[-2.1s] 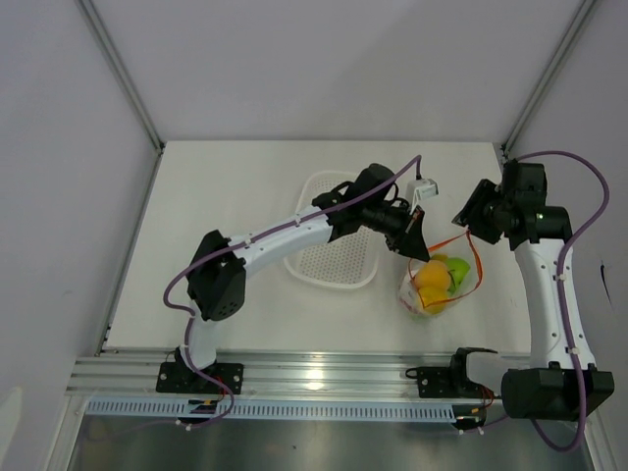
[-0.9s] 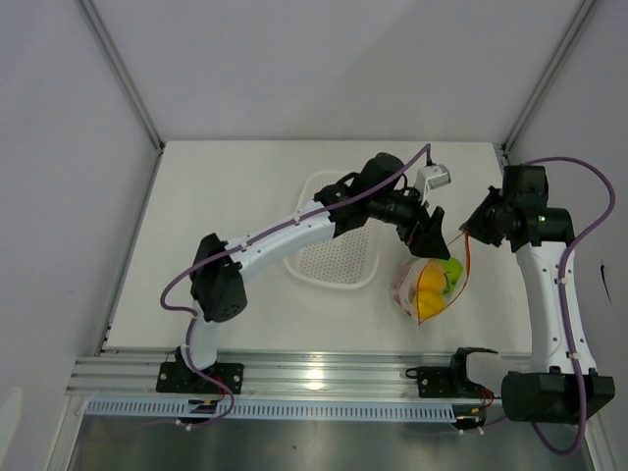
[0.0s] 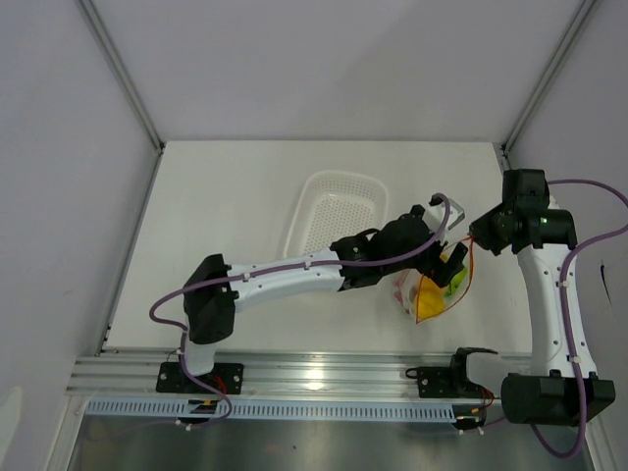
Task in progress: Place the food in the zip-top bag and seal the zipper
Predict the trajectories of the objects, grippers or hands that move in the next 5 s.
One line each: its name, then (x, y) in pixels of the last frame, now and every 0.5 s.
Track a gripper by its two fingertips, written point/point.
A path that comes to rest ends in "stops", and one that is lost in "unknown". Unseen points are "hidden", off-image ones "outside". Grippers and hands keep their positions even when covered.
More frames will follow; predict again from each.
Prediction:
robot's left gripper: (434, 240)/(462, 266) (456, 245)/(482, 273) (447, 246)/(475, 273) (441, 254)/(468, 281) (440, 259)/(469, 287) (441, 259)/(472, 287) (434, 261)/(465, 288) (442, 261)/(470, 286) (452, 270)/(461, 279) (450, 278)/(450, 278) (430, 263)/(430, 263)
robot's right gripper: (474, 235)/(474, 236) (478, 237)/(478, 237) (478, 237)/(479, 237) (479, 237)/(479, 237) (480, 237)/(481, 237) (480, 237)/(480, 237) (480, 236)/(480, 237) (480, 236)/(480, 237) (480, 236)/(480, 237) (476, 236)/(476, 236) (471, 216)/(492, 238)

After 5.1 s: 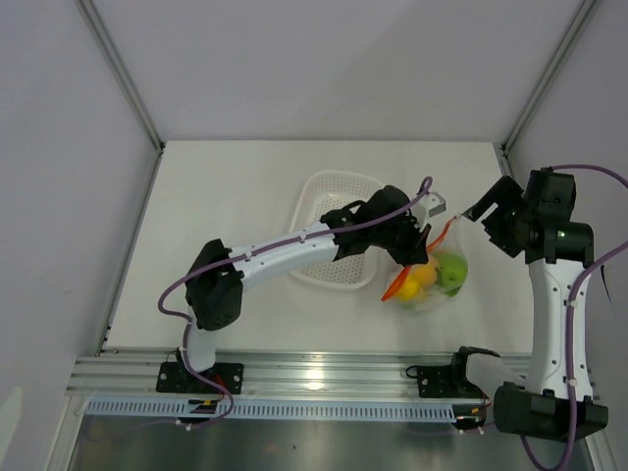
clear zip-top bag of fruit with orange zipper: (429, 272) (408, 291) (385, 313) (374, 323) stops
robot's left gripper: (428, 262)/(428, 262) (421, 286)/(421, 286) (386, 301)/(386, 301) (357, 315)/(357, 315) (353, 307)/(353, 307) (351, 308)/(351, 308) (351, 307)/(351, 307) (350, 305)/(350, 305) (350, 305)/(350, 305) (350, 305)/(350, 305) (347, 297)/(349, 307)
robot's right gripper: (467, 213)/(491, 237) (438, 230)/(462, 241) (419, 236)/(440, 239) (391, 263)/(398, 259) (389, 277)/(394, 271) (388, 274)/(391, 271) (384, 278)/(387, 274) (383, 282)/(385, 279) (386, 282)/(387, 281) (386, 279)/(386, 279) (385, 274)/(385, 274)

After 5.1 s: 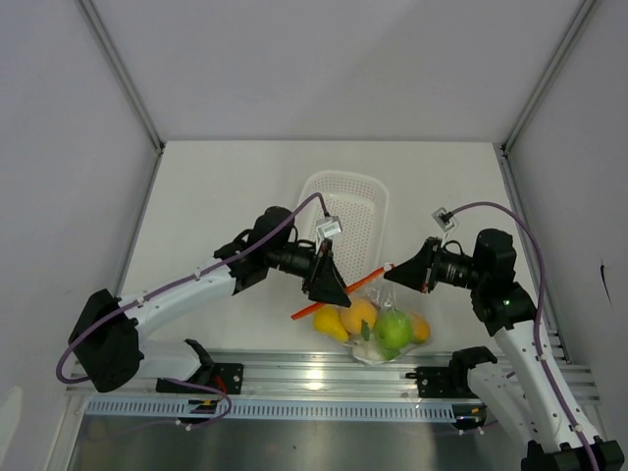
robot's left gripper: (349, 291)/(351, 302) (375, 251)/(379, 263) (385, 267)/(386, 271) (385, 271)/(385, 272) (382, 275)/(382, 276) (382, 275)/(382, 276) (374, 284)/(374, 285) stops
robot's right gripper: (385, 273)/(385, 273) (381, 280)/(381, 280) (379, 280)/(379, 280) (378, 279)/(378, 279) (378, 278)/(378, 278) (380, 275)/(380, 275) (384, 268)/(384, 268) (379, 280)/(386, 273) (376, 288)/(381, 282) (364, 298)/(364, 298) (371, 284)/(371, 284)

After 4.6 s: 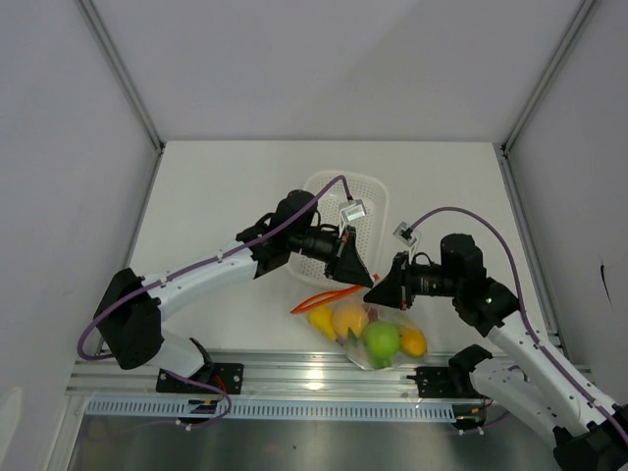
clear zip-top bag of fruit with orange zipper: (365, 326) (370, 325) (374, 324) (371, 324) (370, 325) (370, 324) (369, 322) (371, 316) (364, 314) (355, 315) (352, 317)
robot's left gripper: (373, 283)/(373, 284) (372, 281)/(373, 282) (370, 279)/(371, 282) (364, 274)/(367, 282) (366, 268)/(367, 271) (364, 272)/(365, 276) (364, 276)/(364, 276) (360, 280)/(360, 280) (347, 283)/(347, 283) (340, 287)/(340, 287) (340, 288)/(340, 288)
robot's right gripper: (363, 297)/(363, 297) (372, 283)/(372, 283) (368, 282)/(368, 282) (367, 286)/(367, 286) (365, 290)/(365, 290) (364, 289)/(364, 289) (365, 285)/(365, 285) (366, 279)/(366, 279) (371, 273)/(371, 273) (360, 281)/(365, 277) (354, 280)/(357, 275)

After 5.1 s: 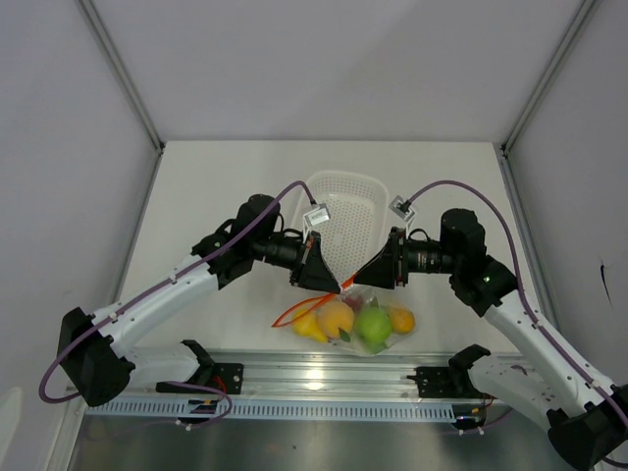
clear zip-top bag of fruit with orange zipper: (351, 318) (350, 319) (345, 311) (347, 306) (358, 307) (366, 309) (399, 303) (437, 290) (438, 260) (442, 251) (444, 253)
robot's left gripper: (340, 288)/(340, 288) (340, 288)/(340, 288) (340, 284)/(340, 284) (333, 287)/(333, 287) (317, 305)/(317, 305) (308, 315)/(308, 315) (309, 301)/(318, 319) (314, 295)/(323, 314) (314, 297)/(320, 318) stops
robot's right gripper: (353, 278)/(355, 274) (345, 282)/(345, 282) (351, 273)/(351, 273) (390, 251)/(390, 251) (399, 258)/(399, 258) (408, 264)/(408, 264) (421, 263)/(421, 263) (455, 243)/(455, 243) (466, 212)/(466, 212) (486, 225)/(486, 225) (484, 223)/(506, 251)

